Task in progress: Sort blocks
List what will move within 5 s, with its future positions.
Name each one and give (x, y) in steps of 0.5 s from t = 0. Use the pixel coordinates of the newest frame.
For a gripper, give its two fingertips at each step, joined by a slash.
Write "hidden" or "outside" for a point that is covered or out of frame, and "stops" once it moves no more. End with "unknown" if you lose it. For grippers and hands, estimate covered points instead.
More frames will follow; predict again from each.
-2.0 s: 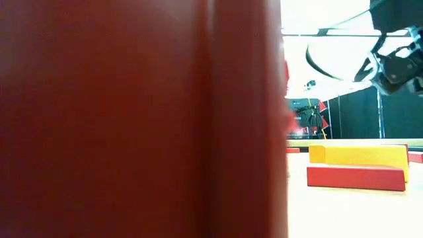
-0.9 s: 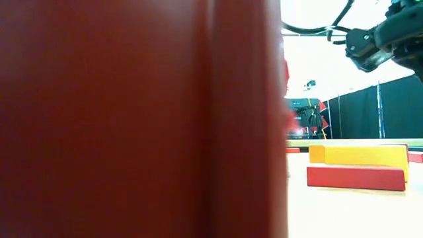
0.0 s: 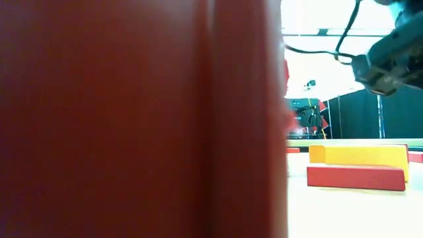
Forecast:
yellow rectangular block: hidden hidden hidden (407, 157) (406, 156) (392, 140) (360, 95) hidden hidden hidden hidden
black robot gripper: outside outside outside (414, 167)/(406, 161) (420, 167)/(413, 161) (399, 150)/(395, 143) (349, 97)/(364, 95) outside outside outside outside

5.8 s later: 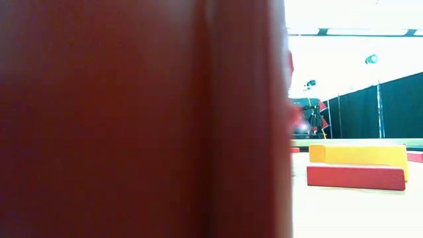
yellow rectangular block: (329, 155) (329, 155) (329, 155) (329, 155) (329, 155) (329, 155) (328, 155) (327, 155) (325, 155) (323, 155) (320, 140)
black robot gripper: outside outside outside outside outside outside (328, 97)/(324, 92) (351, 128)/(334, 124) (361, 141)/(336, 139) (352, 143)/(327, 141) (342, 143)/(323, 140)

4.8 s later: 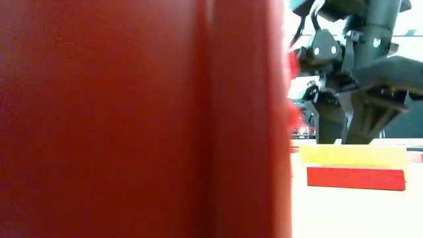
yellow rectangular block: (323, 155) (316, 118) (309, 81) hidden hidden hidden hidden hidden hidden hidden hidden
black robot gripper: (349, 157)/(325, 155) (331, 122)/(321, 118) (314, 87)/(316, 81) outside outside outside outside outside outside outside (324, 77)/(329, 72)

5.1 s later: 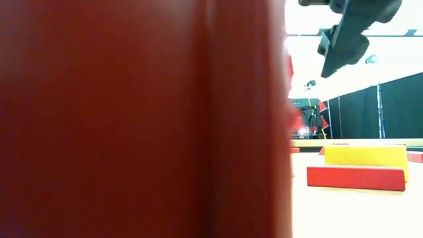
long yellow block: (366, 161) (361, 160) (338, 155) (335, 155) (332, 155) (328, 119) (324, 75) (307, 14) hidden hidden hidden
black robot gripper: (324, 77)/(329, 72) (366, 142)/(348, 147) (373, 167)/(356, 161) (359, 166)/(343, 160) (348, 162)/(334, 157) (335, 126)/(328, 121) (322, 81)/(324, 77) (295, 17)/(306, 16) outside outside outside

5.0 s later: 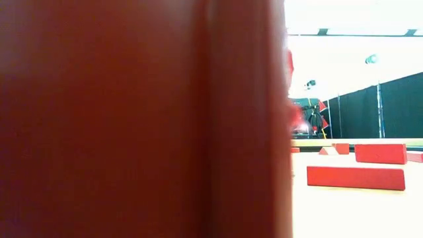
black robot gripper: outside outside outside outside outside (341, 91)/(346, 85) outside outside outside outside (422, 114)/(411, 106)

